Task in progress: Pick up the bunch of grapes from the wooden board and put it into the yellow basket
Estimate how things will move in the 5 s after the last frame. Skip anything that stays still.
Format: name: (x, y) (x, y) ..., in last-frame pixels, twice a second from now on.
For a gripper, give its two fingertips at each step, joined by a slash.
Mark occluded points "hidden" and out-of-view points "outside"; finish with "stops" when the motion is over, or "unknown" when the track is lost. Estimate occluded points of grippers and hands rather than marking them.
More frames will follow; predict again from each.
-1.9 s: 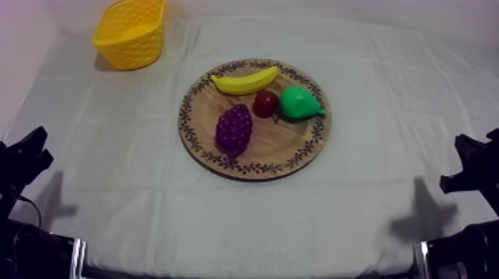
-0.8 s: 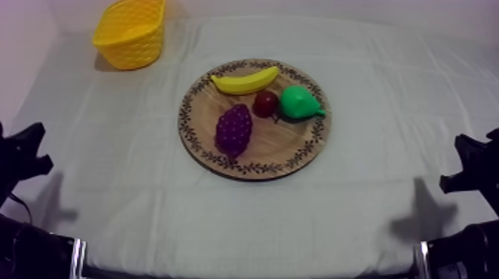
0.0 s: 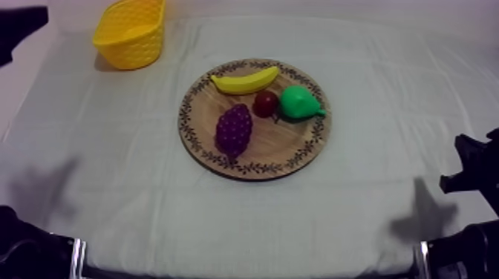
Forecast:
robot's left gripper: (45, 28)/(45, 28) outside (265, 28)/(265, 28) (281, 85)/(281, 85) (247, 108)/(247, 108) (247, 105)/(247, 105) (228, 102)/(230, 102) (196, 108)/(245, 111) (194, 114)/(250, 120) (200, 128)/(253, 140) (211, 126)/(261, 142)

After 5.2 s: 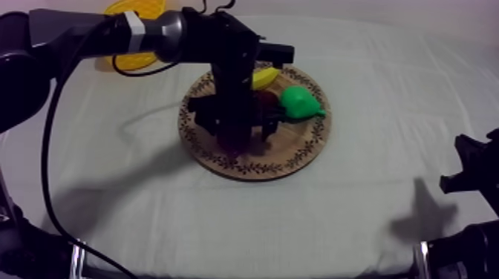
purple bunch of grapes: (234, 131) (241, 134) (229, 128) (180, 106) (124, 79) (103, 39) (114, 2) hidden (123, 9) (130, 41) hidden
robot's left gripper: (212, 127)/(259, 142) (219, 129)/(253, 141) (210, 126)/(247, 136) (168, 105)/(209, 113) (86, 97)/(124, 97) (87, 47)/(122, 40) outside (111, 0)/outside (113, 19)/(139, 11) (111, 15)/(148, 4) (114, 14)/(142, 5)

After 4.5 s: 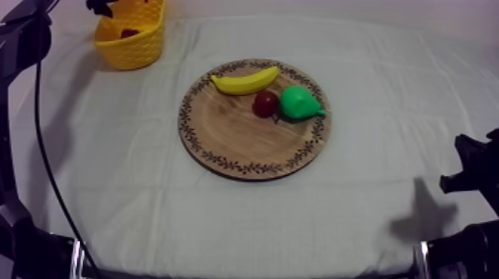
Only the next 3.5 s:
robot's left gripper: (111, 15)/(148, 4) (114, 14)/(142, 5) (109, 13)/(110, 13) (76, 45)/(76, 45) (51, 103)/(51, 103) (44, 132)/(44, 132) (48, 144)/(48, 144) (49, 140)/(49, 140)

